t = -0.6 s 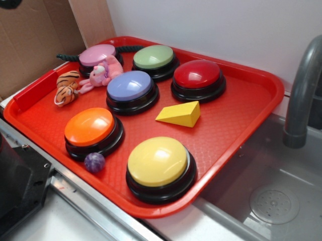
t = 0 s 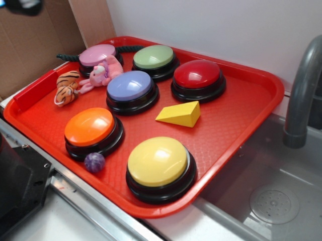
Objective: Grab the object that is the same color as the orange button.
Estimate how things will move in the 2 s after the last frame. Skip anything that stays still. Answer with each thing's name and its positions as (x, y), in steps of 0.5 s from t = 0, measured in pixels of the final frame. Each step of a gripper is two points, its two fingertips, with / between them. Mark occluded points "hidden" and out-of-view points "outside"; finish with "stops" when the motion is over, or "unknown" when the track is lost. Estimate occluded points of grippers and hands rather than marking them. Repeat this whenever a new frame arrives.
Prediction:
robot's right gripper: (2, 6)/(31, 11) (32, 23)/(69, 20) (35, 54)/(71, 48) (48, 79)/(82, 73) (58, 90)/(82, 85)

